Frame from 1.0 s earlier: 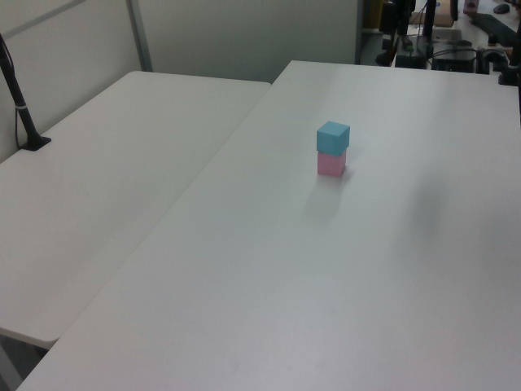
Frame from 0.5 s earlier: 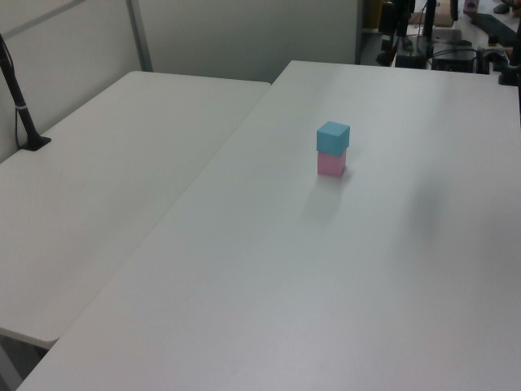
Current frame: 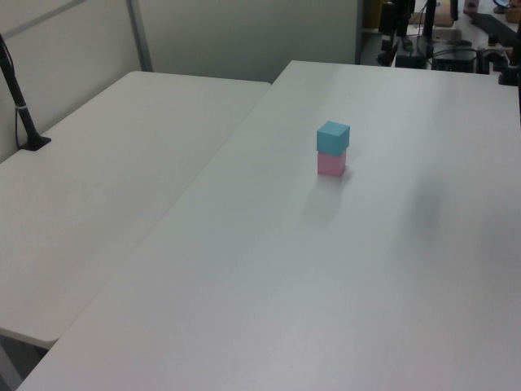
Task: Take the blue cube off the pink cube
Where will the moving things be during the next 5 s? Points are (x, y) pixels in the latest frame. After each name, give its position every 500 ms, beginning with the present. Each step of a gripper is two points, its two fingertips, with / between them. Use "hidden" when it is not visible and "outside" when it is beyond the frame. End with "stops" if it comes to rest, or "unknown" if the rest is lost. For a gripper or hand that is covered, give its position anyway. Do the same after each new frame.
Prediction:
blue cube: (333, 138) (333, 138) (333, 138) (333, 138) (333, 138) (333, 138) (333, 138) (332, 138) (356, 106) (396, 101) (406, 117)
gripper: (401, 37)/(387, 51) (400, 37)/(387, 51) (392, 49)/(383, 64) (376, 73)/(367, 89) (363, 98)/(348, 113) (354, 111)/(336, 125) (347, 128)/(330, 142) (343, 134)/(333, 143) (361, 101)/(353, 110) (406, 94)/(403, 103) (416, 109)/(412, 118)

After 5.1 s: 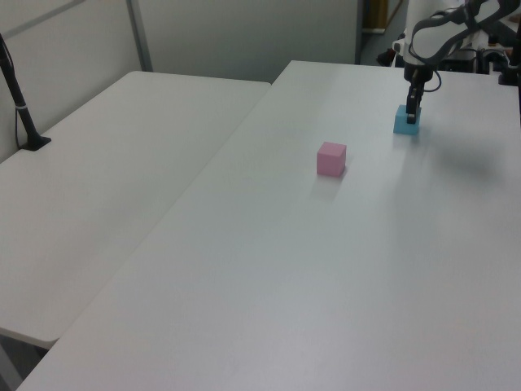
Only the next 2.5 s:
gripper: (415, 113)/(412, 122) (419, 107)/(413, 122) (419, 59)/(403, 69) (412, 46)/(393, 58) (396, 46)/(383, 63) (394, 50)/(381, 66)

